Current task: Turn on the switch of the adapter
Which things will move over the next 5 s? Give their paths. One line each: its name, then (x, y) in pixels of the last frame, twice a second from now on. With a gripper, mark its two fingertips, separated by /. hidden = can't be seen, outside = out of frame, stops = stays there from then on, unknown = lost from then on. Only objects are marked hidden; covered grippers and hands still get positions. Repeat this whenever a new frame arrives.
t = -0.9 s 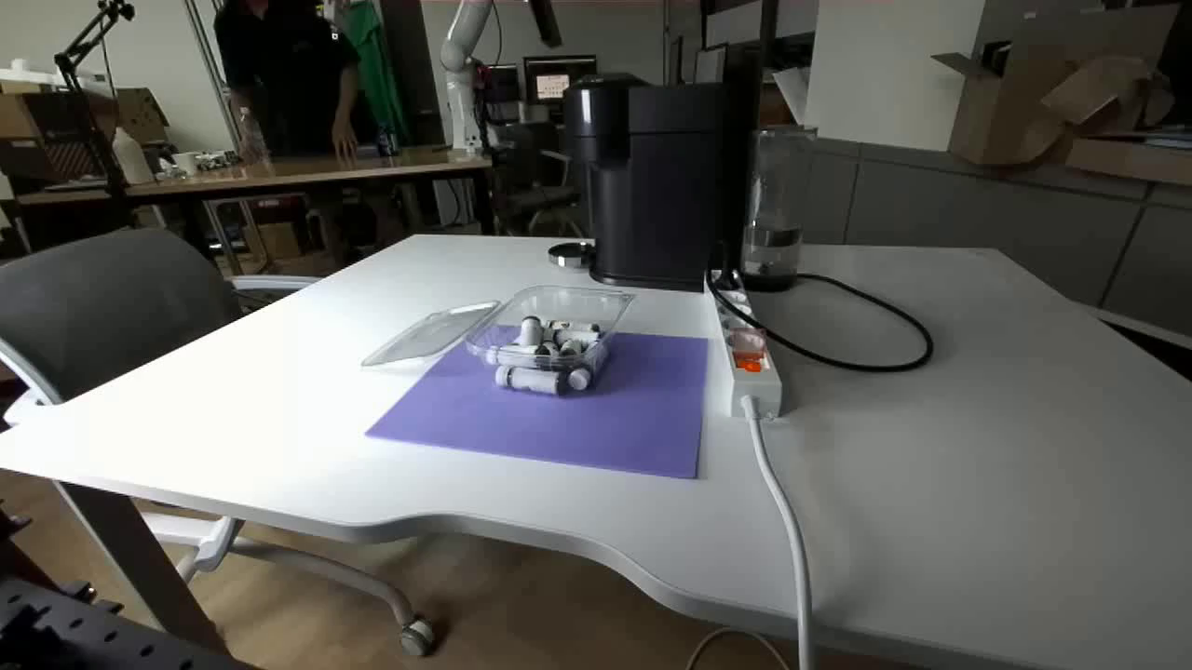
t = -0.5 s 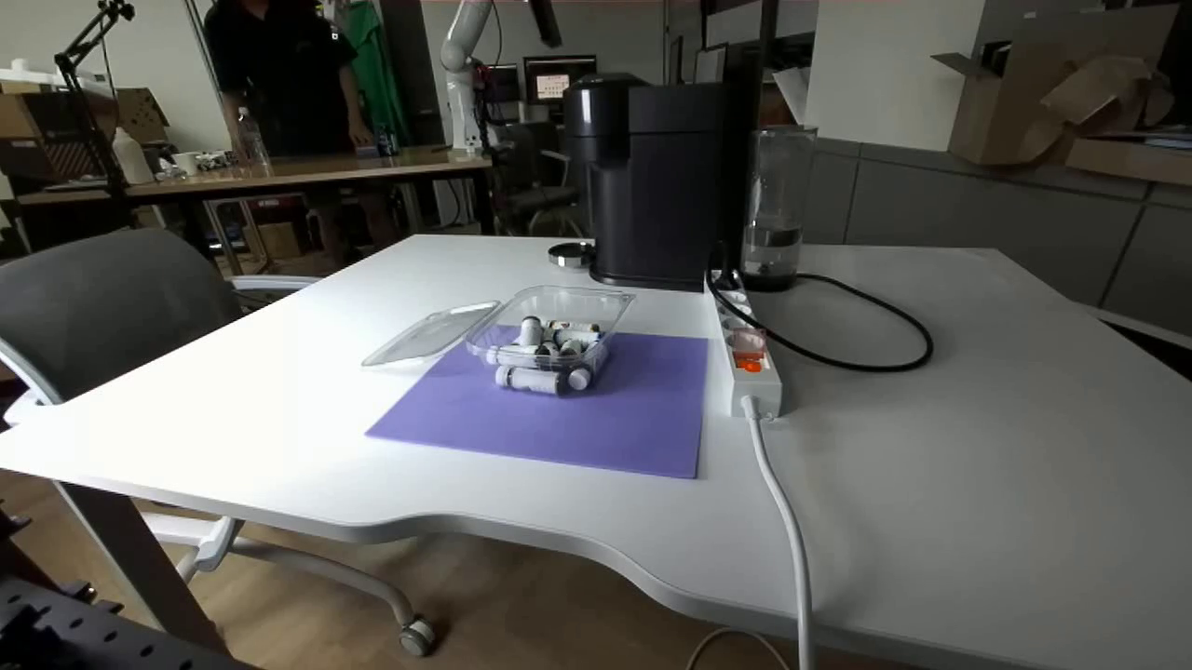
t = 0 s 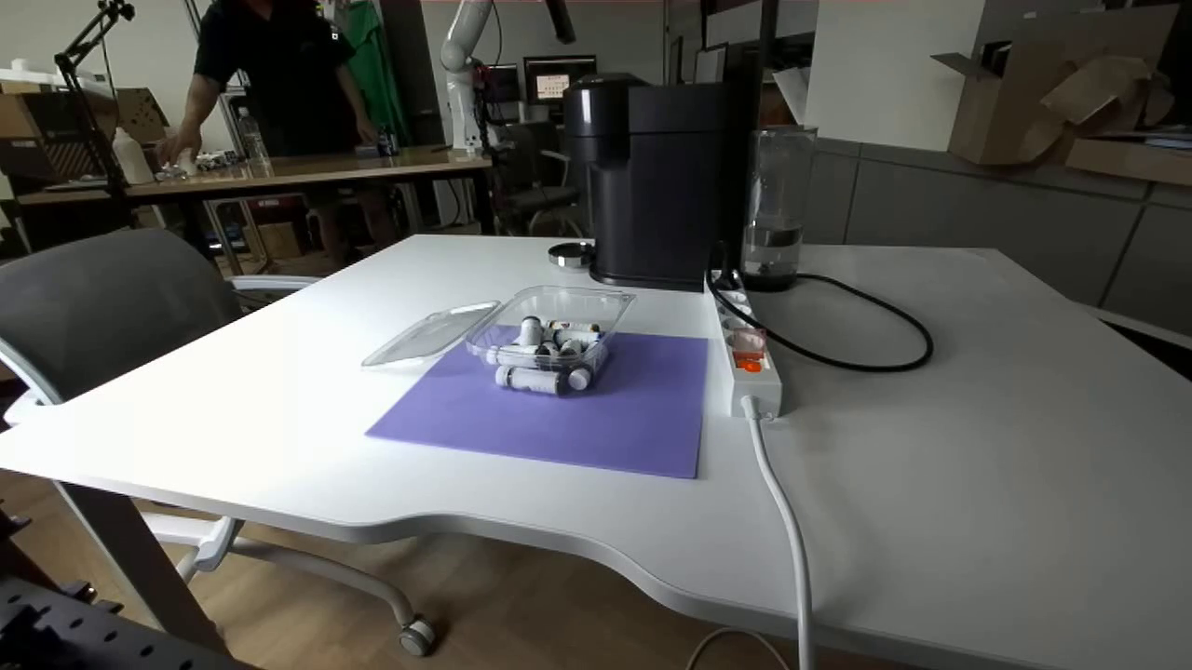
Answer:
black robot gripper: (568, 41)/(719, 9) (670, 79)/(782, 65) (691, 172)/(804, 151) (732, 232)/(790, 232) (778, 278)/(789, 278) (774, 284)/(785, 284) (749, 315)/(759, 315) (737, 341)/(747, 341) (743, 354)/(752, 354) (754, 356)/(763, 356) (751, 361)/(760, 361)

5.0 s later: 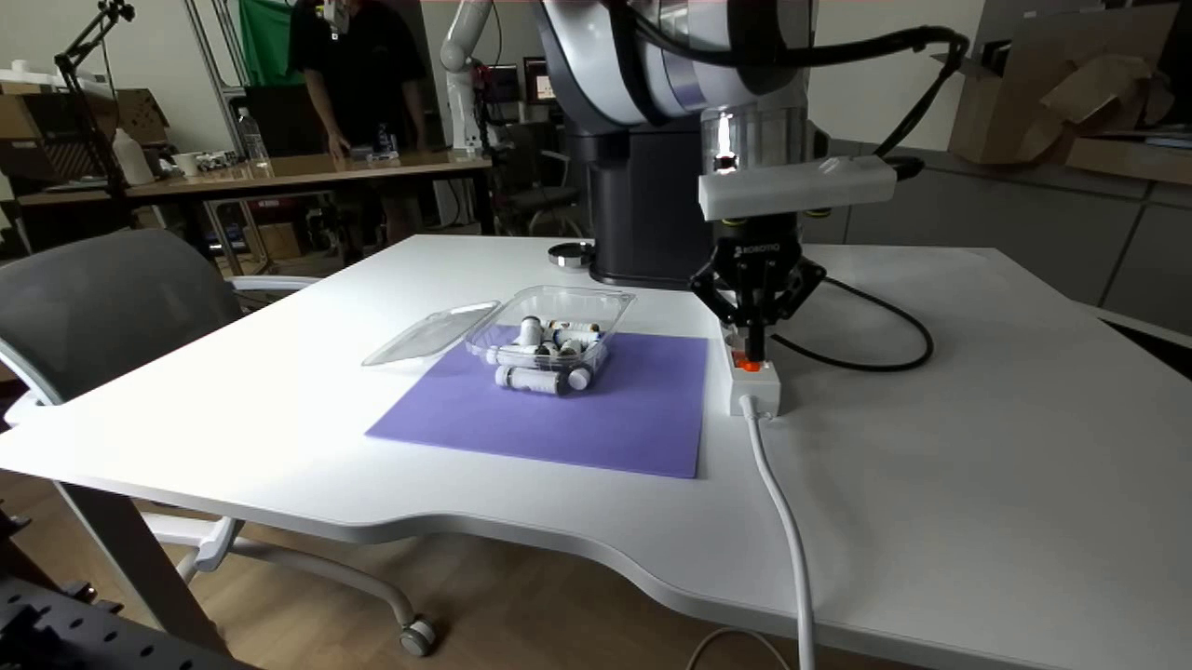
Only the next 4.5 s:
black robot gripper: (751, 361)/(760, 361) (751, 361)/(760, 361) (740, 363)/(749, 362) (729, 365)/(738, 363) (717, 367)/(726, 365) (696, 337)/(705, 337) (687, 278)/(703, 276) (662, 211)/(716, 203) (647, 155)/(763, 138) (658, 125)/(784, 104)

